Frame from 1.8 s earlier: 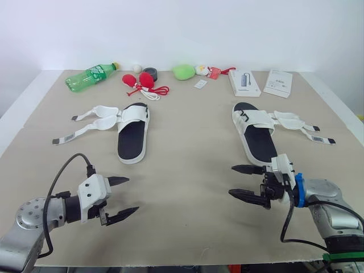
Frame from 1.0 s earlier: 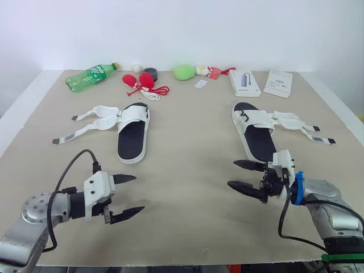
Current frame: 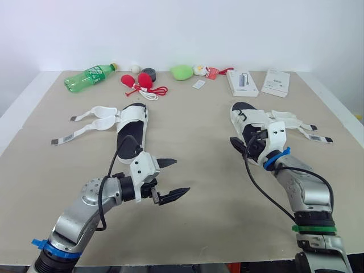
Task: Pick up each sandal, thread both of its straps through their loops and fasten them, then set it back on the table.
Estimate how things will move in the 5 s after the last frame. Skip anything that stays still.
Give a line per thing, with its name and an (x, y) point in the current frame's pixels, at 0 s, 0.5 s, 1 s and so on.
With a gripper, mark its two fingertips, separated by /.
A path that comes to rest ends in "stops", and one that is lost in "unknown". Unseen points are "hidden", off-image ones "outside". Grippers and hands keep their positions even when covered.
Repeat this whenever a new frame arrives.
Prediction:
white and black strap sandal: (257, 130) (257, 130) (231, 139) (211, 161) (202, 179) (202, 179) (202, 179) (199, 178) stops
left gripper: (177, 161)/(191, 188) (173, 160)/(187, 187) (168, 158)/(182, 184) (167, 160)/(179, 189) (169, 167)/(176, 194) (169, 178)/(172, 192) (168, 186)/(168, 191) stops
right gripper: (248, 127)/(230, 138) (241, 126)/(223, 130) (222, 147)/(214, 145) (212, 175)/(209, 175) (210, 184)/(206, 187) (206, 159)/(203, 159) (200, 138)/(196, 136) (188, 132)/(184, 129) (185, 129)/(182, 127) (180, 139)/(181, 139) (187, 153)/(193, 166)

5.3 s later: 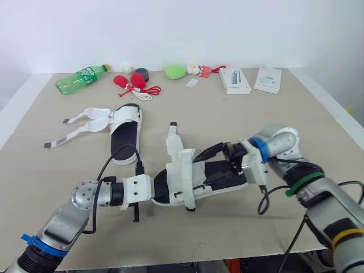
white and black strap sandal: (197, 178) (197, 177) (198, 176) (195, 172) (193, 169) (195, 169) (197, 170) (198, 171) stops
right gripper: (193, 162)/(203, 183) (193, 179)/(197, 203) (193, 197)/(192, 224) (188, 197)/(186, 199) (188, 162)/(186, 160) (193, 165)/(191, 163) (194, 169)/(192, 168) (193, 174)/(191, 173) (194, 175)/(191, 174) (194, 176)/(192, 175) (195, 177)/(192, 178)

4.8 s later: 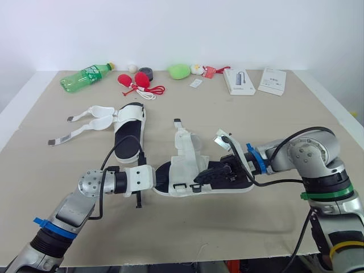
left gripper: (167, 181)/(167, 186) (168, 181)/(168, 186) (168, 181)/(168, 186) (168, 181)/(168, 185) (168, 180)/(168, 185) (168, 179)/(168, 184) (168, 174)/(168, 179) (168, 169)/(168, 174) stops
right gripper: (195, 181)/(193, 180) (194, 169)/(190, 173) (194, 169)/(190, 175) (196, 178)/(193, 181) (200, 186)/(198, 192) (208, 193)/(206, 210) (202, 196)/(201, 205) (197, 199)/(196, 201) (200, 214)/(198, 215) (206, 199)/(211, 218) (201, 189)/(212, 212)

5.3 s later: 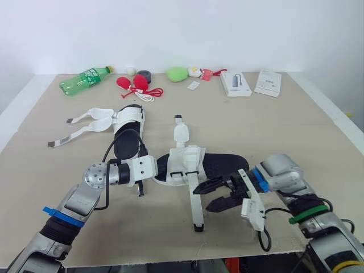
right gripper: (192, 193)/(205, 209) (187, 199)/(196, 210) (186, 186)/(188, 190) (184, 155)/(184, 157) (189, 144)/(189, 146) (191, 141)/(190, 143) (198, 134)/(191, 148) (198, 124)/(193, 135) (191, 131)/(190, 134) (188, 142)/(187, 144) (189, 126)/(184, 131)

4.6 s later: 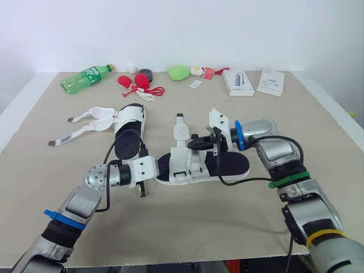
left gripper: (169, 169)/(169, 173) (169, 173)/(169, 177) (169, 176)/(169, 180) (168, 177)/(168, 181) (168, 177)/(168, 182) stops
right gripper: (188, 144)/(187, 146) (189, 121)/(184, 128) (181, 130)/(177, 131) (168, 131)/(162, 130) (164, 124)/(160, 121) (164, 119)/(161, 117) (165, 132)/(165, 132) (169, 154)/(171, 158) (172, 164)/(175, 167) (171, 159)/(174, 162) (178, 158)/(184, 172)

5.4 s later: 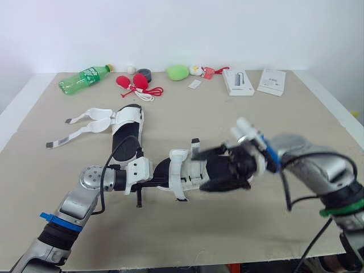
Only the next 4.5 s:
right gripper: (191, 159)/(199, 188) (187, 187)/(188, 213) (183, 191)/(181, 208) (180, 179)/(178, 180) (179, 158)/(177, 156) (180, 165)/(177, 164) (179, 167)/(176, 166) (180, 171)/(177, 169) (180, 169)/(178, 168) (182, 172)/(180, 171)

